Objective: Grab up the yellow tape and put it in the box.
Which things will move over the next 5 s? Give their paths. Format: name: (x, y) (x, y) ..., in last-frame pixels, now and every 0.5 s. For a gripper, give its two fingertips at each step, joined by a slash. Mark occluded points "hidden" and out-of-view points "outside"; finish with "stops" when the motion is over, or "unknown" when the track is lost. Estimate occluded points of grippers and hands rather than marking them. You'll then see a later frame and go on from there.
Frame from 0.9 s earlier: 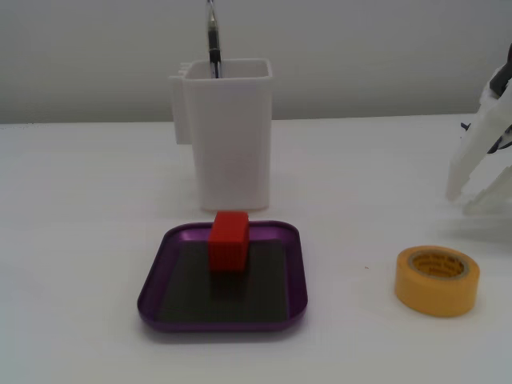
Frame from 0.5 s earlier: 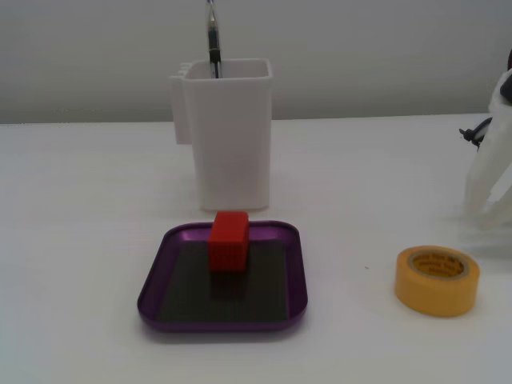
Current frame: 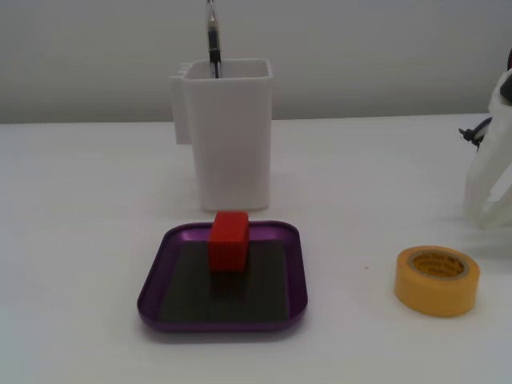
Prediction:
yellow tape roll: (437, 281) (437, 281) (437, 281) (437, 281) (439, 279) (444, 275) (412, 212) (357, 110) (307, 162) (257, 214) (232, 258)
white robot gripper: (472, 219)/(483, 227) (456, 141)/(486, 157) (466, 231)/(510, 227) (449, 255)/(509, 245) (442, 267)/(502, 257) (453, 270)/(491, 266) (426, 209)/(452, 222) (373, 107)/(394, 141) (321, 161)/(345, 189) (269, 214)/(296, 236) (244, 260)/(274, 279)

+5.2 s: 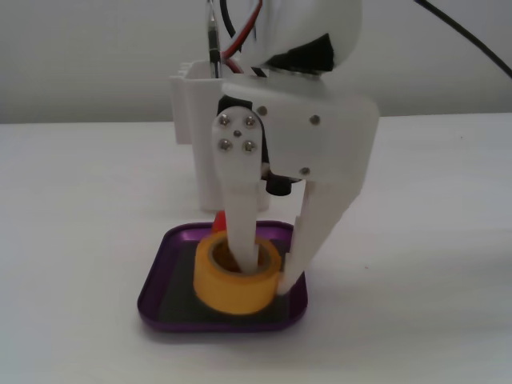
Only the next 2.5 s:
yellow tape roll: (237, 272) (236, 269) (234, 290) stops
white robot gripper: (250, 274)/(282, 293) (248, 270)/(279, 290) (232, 277)/(294, 286) (330, 216)/(372, 229) (427, 156)/(450, 173) (506, 107)/(510, 128)

